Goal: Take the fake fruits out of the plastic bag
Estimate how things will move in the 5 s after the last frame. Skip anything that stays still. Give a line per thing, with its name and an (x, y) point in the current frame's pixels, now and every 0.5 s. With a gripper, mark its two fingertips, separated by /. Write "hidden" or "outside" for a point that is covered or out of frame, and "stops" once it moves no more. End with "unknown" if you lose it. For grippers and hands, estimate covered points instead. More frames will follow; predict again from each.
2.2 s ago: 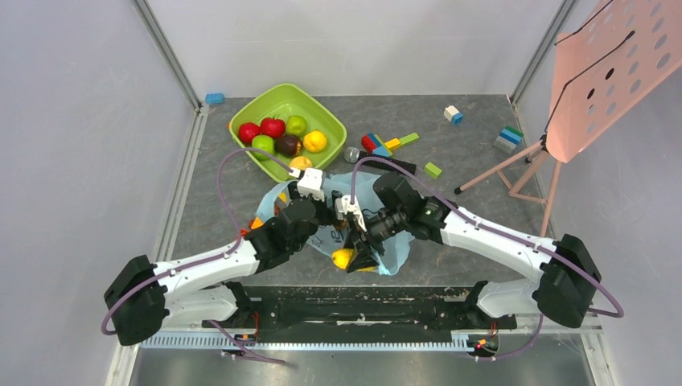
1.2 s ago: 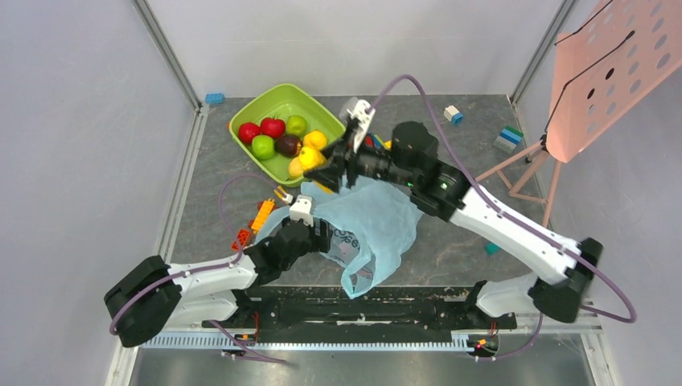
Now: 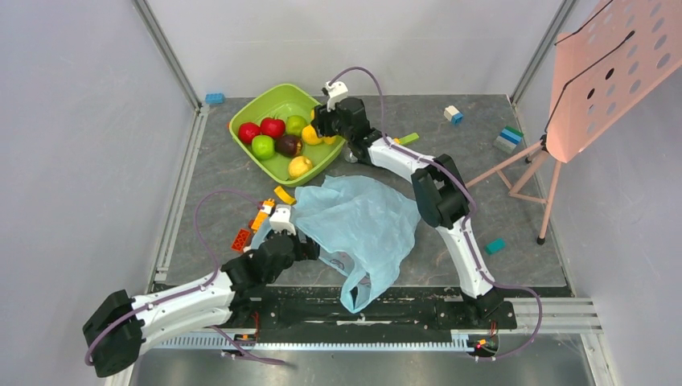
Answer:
elongated yellow fake fruit: (323, 128) (325, 143) stops
robot's left gripper: (294, 234)/(320, 236) (294, 233)/(321, 235) (303, 220)/(330, 223) (315, 213)/(342, 218) (319, 213)/(347, 219) (326, 223)/(350, 233) (345, 222)/(362, 233) (337, 214)/(360, 225) (327, 213)/(354, 223) (328, 213)/(349, 220) (332, 214)/(344, 218)
robot's right gripper: (313, 122)/(326, 116) (319, 127)/(339, 116) (351, 151)/(374, 134) (355, 215)/(371, 185) (356, 217)/(371, 197) (370, 215)/(371, 213) (364, 229)/(365, 227) (364, 234)/(365, 233) (362, 238)/(363, 236) stops

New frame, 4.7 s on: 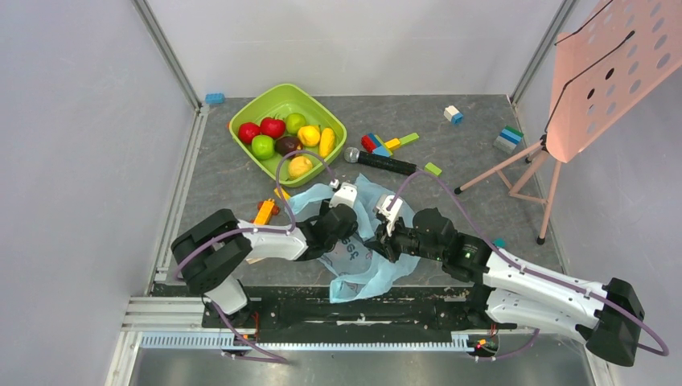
round orange-brown fake fruit: hidden (343, 225) hidden hidden hidden hidden hidden (333, 222) (334, 218) (332, 237) (334, 246)
robot's left gripper: (332, 214)/(347, 219) (331, 212)/(343, 217) (330, 212)/(354, 220) (343, 214)/(364, 221) (348, 218)/(363, 224) (349, 215)/(363, 222) (343, 235)/(354, 244) (326, 217)/(339, 222) (336, 213)/(348, 220) (326, 241)/(338, 247) (321, 245)/(339, 253)
robot's right gripper: (363, 243)/(364, 242) (362, 241)/(363, 240) (359, 242)/(360, 241) (358, 243)/(359, 242) (360, 242)/(360, 241) (372, 233)/(372, 233) (379, 235)/(380, 234) (366, 245)/(366, 244) (368, 241)/(368, 241) (377, 234)/(377, 234) (374, 240)/(374, 240)

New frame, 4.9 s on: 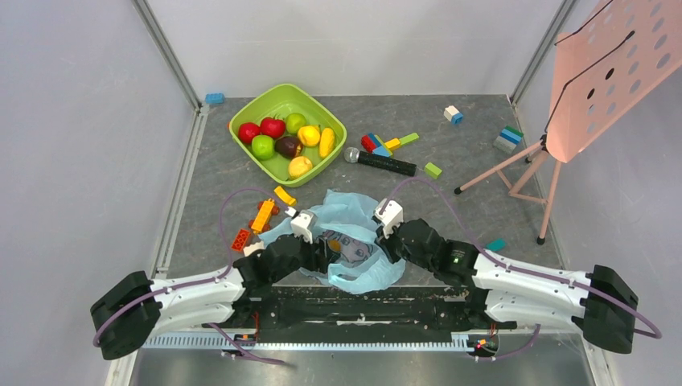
light blue plastic bag: (347, 242) (347, 244) (349, 243) (351, 242) (353, 242) (352, 237) (354, 239) (353, 237) (352, 236) (366, 254) (370, 250)
round orange-brown fake fruit: (334, 246) (335, 247) (332, 235) (330, 226) (325, 230) (327, 167) hidden hidden (277, 165) stops
robot's left gripper: (321, 245)/(339, 253) (322, 246)/(338, 252) (322, 249)/(336, 255) (324, 227)/(338, 234) (319, 232)/(333, 239) (318, 168)/(336, 175) (283, 151)/(301, 148) (271, 160)/(294, 155) (276, 151)/(302, 144) (274, 142)/(301, 136) (277, 150)/(304, 145)
robot's right gripper: (374, 240)/(375, 239) (373, 243)/(373, 242) (373, 243)/(373, 243) (373, 243)/(373, 242) (377, 241)/(377, 241) (379, 241)/(379, 240) (377, 246)/(377, 245) (376, 247)/(377, 246) (375, 234)/(375, 234) (380, 225)/(380, 225) (388, 223)/(388, 223)

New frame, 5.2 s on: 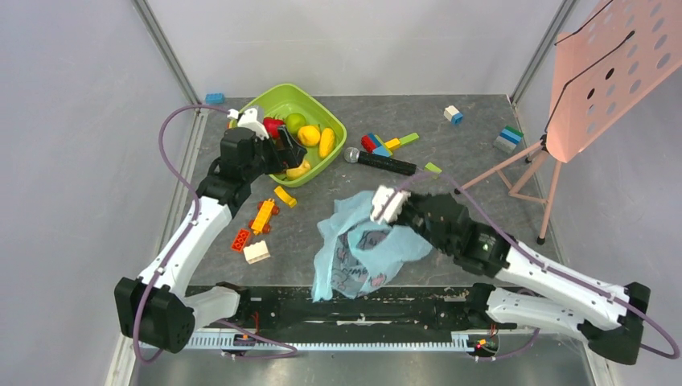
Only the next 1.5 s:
light blue plastic bag: (369, 243) (395, 161) (407, 166) (411, 168)
robot's left gripper: (278, 155)/(304, 150) (273, 166)/(300, 161) (264, 190)/(291, 185) (262, 203)/(290, 200)
robot's right gripper: (390, 188)/(390, 188) (383, 180)/(410, 149) (395, 215)/(425, 200) (403, 238)/(431, 228)

